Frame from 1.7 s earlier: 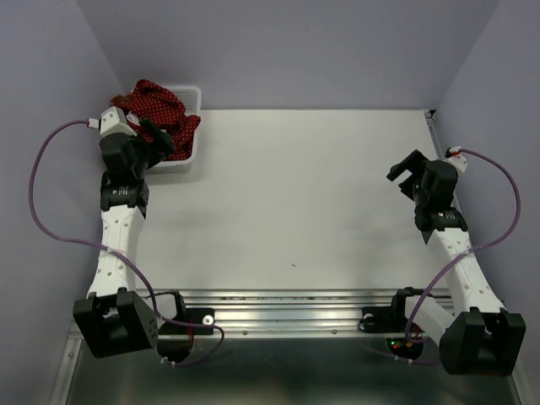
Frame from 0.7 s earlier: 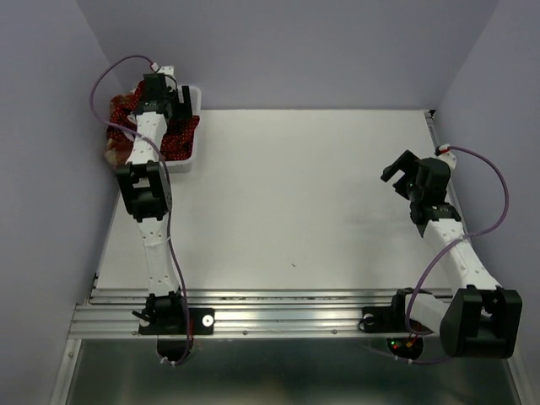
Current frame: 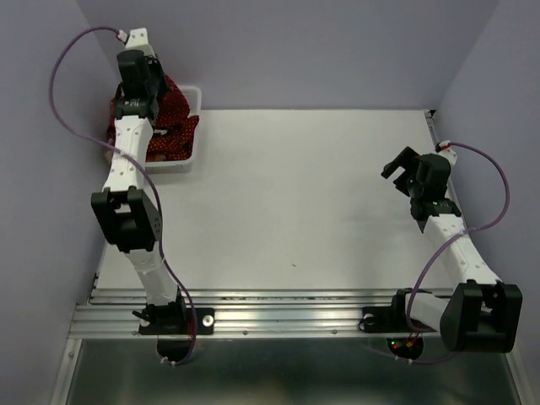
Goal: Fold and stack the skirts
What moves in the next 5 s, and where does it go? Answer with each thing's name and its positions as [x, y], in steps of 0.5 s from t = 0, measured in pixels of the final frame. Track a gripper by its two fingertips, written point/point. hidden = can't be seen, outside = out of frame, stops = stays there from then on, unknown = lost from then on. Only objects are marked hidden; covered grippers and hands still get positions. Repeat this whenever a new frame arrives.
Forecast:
red polka-dot skirt: [164, 108] [243, 104] [292, 134] [296, 163] [289, 169] [289, 170] [288, 168] [282, 140] [282, 109] [303, 146] [314, 186]
robot's left gripper: [163, 77]/[163, 77] outside [281, 45]/[281, 45] [233, 181]/[252, 176] [212, 186]/[235, 179] [213, 204]/[235, 195] [233, 197]/[233, 197] [218, 88]/[218, 88] [203, 41]/[203, 41] [250, 218]/[272, 216] [247, 161]/[273, 157]
robot's right gripper: [388, 165]/[410, 182] [397, 156]/[419, 173] [400, 157]/[422, 172] [368, 175]/[390, 186] [341, 175]/[365, 182] [334, 177]/[357, 184] [340, 185]/[340, 185] [359, 89]/[359, 89] [363, 39]/[363, 39] [378, 153]/[403, 159] [325, 167]/[350, 167]

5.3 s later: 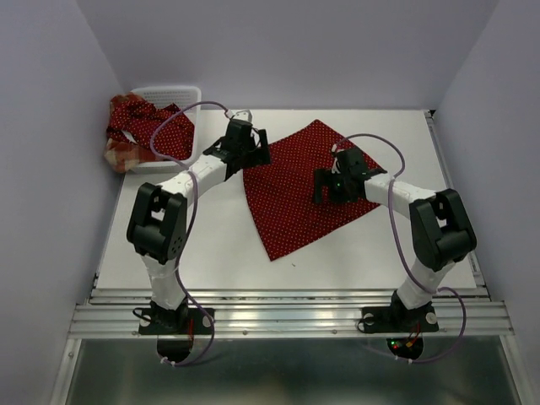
red polka-dot skirt: [314, 186] [313, 185] [306, 185] [303, 186] [303, 186] [301, 187] [298, 187] [297, 188] [293, 192] [286, 191] [281, 186]
robot's left gripper: [245, 161]/[270, 158] [253, 162]/[275, 159] [239, 188]/[261, 181] [224, 185]/[247, 175] [210, 194]/[233, 184] [222, 191]/[222, 191] [223, 191]/[223, 191] [222, 191]/[222, 191] [219, 190]/[219, 190] [206, 188]/[206, 188] [214, 162]/[214, 162]
robot's right gripper: [312, 201]/[336, 201] [316, 198]/[340, 198] [320, 190]/[344, 186] [303, 192]/[327, 182] [285, 241]/[306, 224] [286, 247]/[307, 228] [291, 267]/[309, 245] [298, 269]/[310, 255] [302, 267]/[302, 267] [301, 263]/[301, 263] [313, 211]/[313, 211]

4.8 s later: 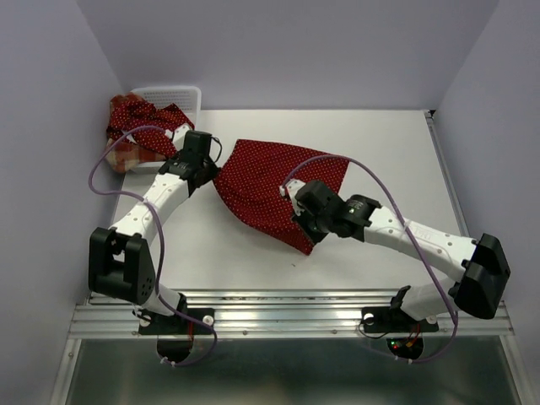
red polka-dot skirt: [281, 190] [281, 180] [282, 171] [285, 167] [286, 164] [286, 163] [285, 162] [285, 162] [285, 162] [286, 165] [297, 179]
robot's left gripper: [211, 172]/[211, 172] [217, 141]/[217, 141] [224, 126]/[224, 126] [234, 118]/[234, 118] [243, 120]/[243, 120] [241, 121]/[249, 116] [236, 120]/[254, 108] [221, 128]/[242, 120] [219, 144]/[238, 138] [228, 155]/[232, 154] [234, 208]/[246, 200]
robot's right gripper: [306, 232]/[306, 232] [324, 191]/[324, 191] [332, 169]/[332, 169] [336, 162]/[336, 162] [340, 157]/[340, 157] [337, 156]/[344, 153] [326, 153]/[349, 146] [319, 170]/[341, 167] [318, 172]/[341, 170] [320, 173]/[344, 173] [324, 172]/[349, 175]

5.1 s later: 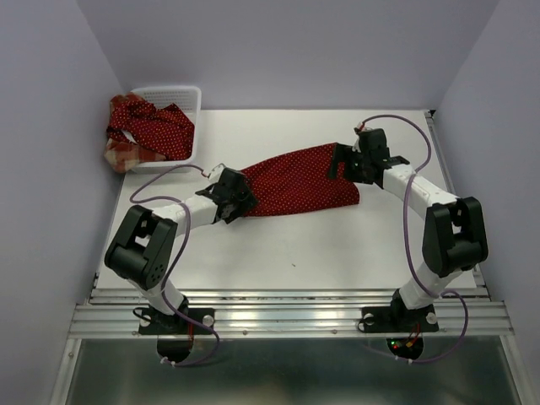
red polka-dot skirt: [300, 183] [300, 183] [300, 183] [299, 183] [296, 184] [293, 185] [290, 186] [286, 186] [284, 186] [286, 185] [288, 185]
robot's left gripper: [237, 215]/[254, 204] [225, 214]/[248, 202] [229, 196]/[249, 187] [245, 191]/[245, 191] [242, 196]/[242, 196] [239, 188]/[239, 188] [239, 181]/[239, 181] [234, 181]/[234, 181] [232, 178]/[232, 178] [233, 175]/[233, 175] [252, 168]/[252, 168]
robot's right gripper: [325, 175]/[350, 178] [326, 174]/[350, 176] [326, 175]/[351, 176] [327, 175]/[351, 176] [296, 182]/[318, 179] [282, 190]/[287, 190] [269, 197]/[273, 197] [283, 174]/[307, 173] [320, 174]/[345, 176] [325, 185]/[332, 186] [321, 187]/[325, 188]

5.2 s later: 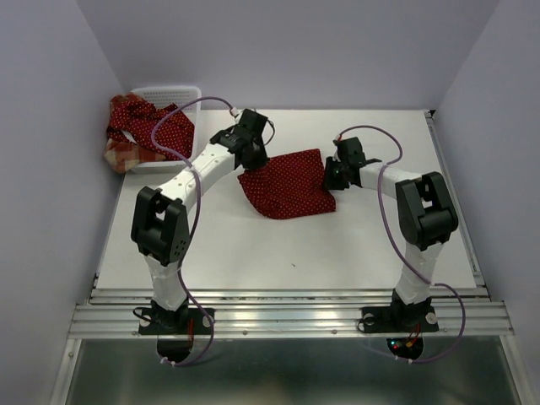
red polka-dot skirt: [289, 185] [296, 187] [299, 188] [301, 189] [302, 189] stops
robot's left gripper: [263, 164]/[263, 164] [287, 168]/[287, 168] [301, 170]/[301, 170] [307, 176]/[307, 176] [317, 177]/[317, 177] [312, 183]/[336, 177] [321, 161]/[347, 157] [234, 168]/[258, 156] [227, 177]/[251, 165] [229, 173]/[254, 161] [224, 172]/[248, 161]
robot's right gripper: [319, 188]/[323, 188] [319, 190]/[323, 190] [320, 191]/[325, 192] [321, 192]/[326, 192] [321, 192]/[326, 192] [332, 193]/[341, 195] [343, 177]/[370, 183] [294, 180]/[317, 177] [293, 213]/[316, 213] [295, 203]/[318, 202] [294, 234]/[315, 232]

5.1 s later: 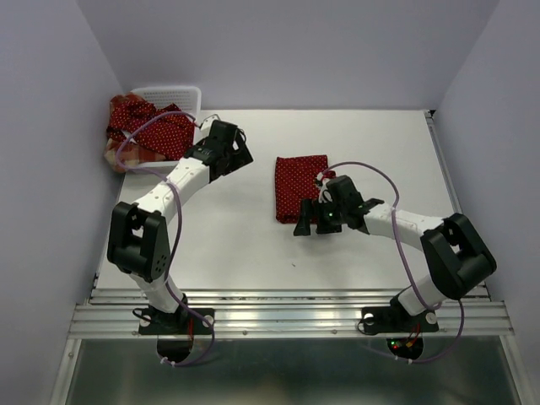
red polka-dot skirt: [305, 190] [303, 183] [302, 173] [300, 163] [301, 161] [301, 161] [301, 161] [300, 160] [332, 149] [367, 137] [374, 135]
robot's left gripper: [222, 172]/[246, 160] [207, 173]/[231, 160] [199, 174]/[222, 159] [198, 174]/[220, 160] [197, 172]/[220, 158] [196, 175]/[219, 160] [198, 173]/[221, 159] [197, 175]/[221, 160] [192, 174]/[216, 160] [188, 171]/[212, 157] [188, 155]/[212, 141]
robot's right gripper: [293, 234]/[314, 232] [301, 209]/[322, 210] [320, 177]/[335, 181] [326, 159]/[339, 164] [331, 151]/[349, 157] [321, 170]/[344, 177] [322, 170]/[338, 176] [326, 171]/[327, 171] [346, 154]/[348, 153] [391, 124]/[392, 123] [401, 127]/[403, 126]

